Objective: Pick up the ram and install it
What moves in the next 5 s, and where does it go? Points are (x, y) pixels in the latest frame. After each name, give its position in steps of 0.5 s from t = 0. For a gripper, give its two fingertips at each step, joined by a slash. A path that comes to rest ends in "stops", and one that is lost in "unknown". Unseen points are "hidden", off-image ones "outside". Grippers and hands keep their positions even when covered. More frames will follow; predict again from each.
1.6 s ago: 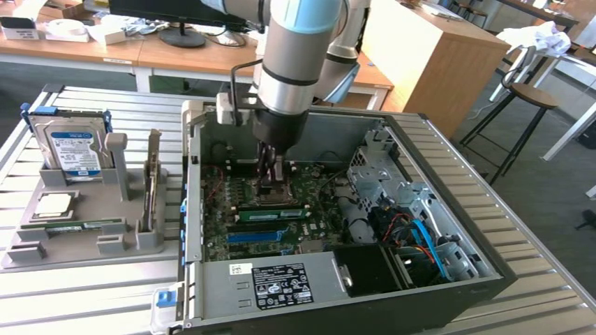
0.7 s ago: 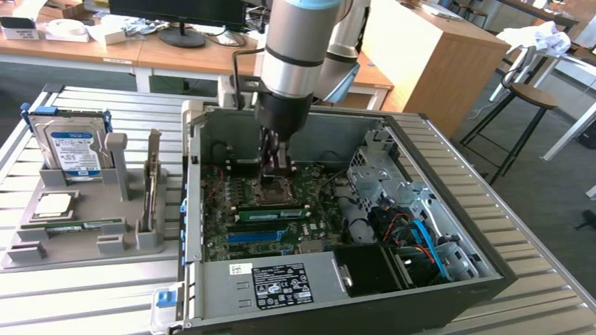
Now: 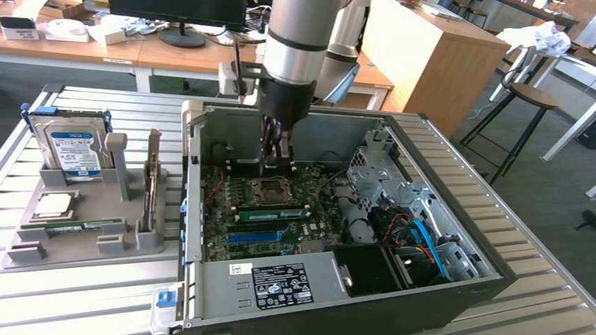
gripper: (266, 174)/(266, 174) (267, 167)/(267, 167) (269, 162)/(269, 162) (269, 159)/(269, 159) (269, 159)/(269, 159) (273, 159)/(273, 159) (280, 159)/(280, 159) (286, 159)/(286, 160) (292, 160)/(292, 160) (296, 160)/(296, 160) (296, 160)/(296, 160)

